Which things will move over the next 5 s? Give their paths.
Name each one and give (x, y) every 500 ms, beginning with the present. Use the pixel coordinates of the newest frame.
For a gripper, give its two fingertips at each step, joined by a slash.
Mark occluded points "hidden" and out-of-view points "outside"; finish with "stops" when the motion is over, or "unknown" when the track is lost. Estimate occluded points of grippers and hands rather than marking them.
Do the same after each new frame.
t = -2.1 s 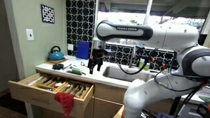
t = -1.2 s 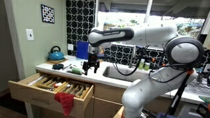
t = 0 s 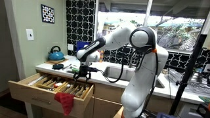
red cloth: (65, 101) (65, 101) (65, 101) (65, 101) (65, 102) (65, 100) (67, 92) (71, 87) (76, 83) (80, 79) (85, 73)
gripper: (86, 83)/(76, 83) (82, 90)/(73, 88) (80, 95)/(71, 93) (77, 97)/(69, 95) (73, 98)/(71, 97) (73, 92)/(72, 92) (73, 80)/(73, 80) (77, 72)/(76, 72) (77, 71)/(77, 71) (79, 68)/(78, 68) (86, 63)/(85, 62)

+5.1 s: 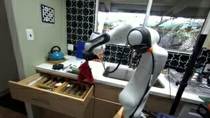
red cloth: (85, 73) (90, 72) (92, 72) (93, 73) (93, 76) (93, 75) (94, 74) stops
gripper: (86, 62)/(86, 62) (94, 60)/(93, 60) (94, 61)/(94, 61) (95, 64)/(95, 64) (96, 69)/(95, 69) (99, 69)/(98, 69) (99, 68)/(99, 68) (99, 64)/(95, 63) (97, 61)/(90, 60) (95, 62)/(89, 61) (89, 66)/(83, 64)

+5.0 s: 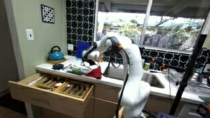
gripper: (89, 66)/(83, 64) (86, 67)/(80, 64) (83, 68)/(80, 66) (81, 69)/(79, 67) (80, 68)/(79, 68) (80, 66)/(80, 65) (84, 64)/(84, 64) (87, 68)/(87, 68) (93, 65)/(93, 65) (96, 64)/(96, 64) (99, 64)/(98, 64)

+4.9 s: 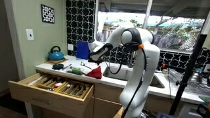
gripper: (99, 64)/(98, 64) (99, 65)/(98, 65) (97, 68)/(97, 68) (99, 70)/(98, 70) (96, 73)/(95, 73) (98, 74)/(94, 73) (95, 71)/(88, 69) (94, 73)/(86, 71) (93, 72)/(86, 71) (92, 73)/(87, 72) (90, 73)/(89, 73)

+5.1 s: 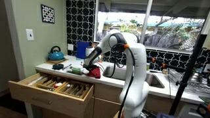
gripper: (90, 72)/(90, 72) (89, 67)/(89, 67) (90, 67)/(90, 67) (92, 70)/(92, 70) (95, 72)/(95, 72) (98, 73)/(96, 73) (100, 70)/(95, 69) (101, 68)/(95, 67) (99, 66)/(93, 65) (97, 69)/(90, 68) (100, 70)/(93, 71)

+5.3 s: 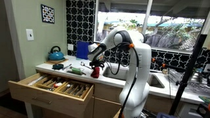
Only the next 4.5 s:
red cloth: (95, 72) (95, 73) (95, 73) (95, 73) (95, 73) (95, 73) (96, 73) (95, 73) (92, 72) (89, 69)
gripper: (103, 70)/(96, 71) (106, 70)/(99, 72) (106, 70)/(99, 71) (102, 67)/(95, 66) (101, 70)/(94, 70) (100, 72)/(93, 72) (98, 73)/(94, 73) (95, 72)/(94, 72) (93, 70)/(92, 70) (90, 67)/(89, 67)

